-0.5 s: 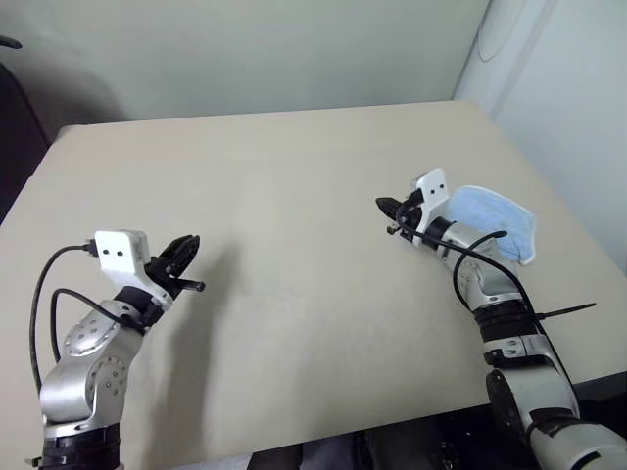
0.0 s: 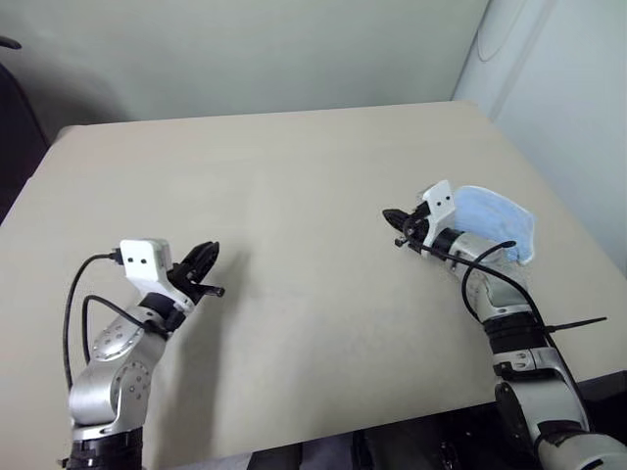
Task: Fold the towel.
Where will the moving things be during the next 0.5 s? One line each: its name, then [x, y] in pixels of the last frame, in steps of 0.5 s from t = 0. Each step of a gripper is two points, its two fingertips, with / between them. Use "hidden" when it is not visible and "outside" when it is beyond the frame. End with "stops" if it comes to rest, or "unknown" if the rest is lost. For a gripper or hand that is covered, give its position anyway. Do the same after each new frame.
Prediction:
left gripper: [218, 243]/[212, 243] [205, 235]/[199, 235]

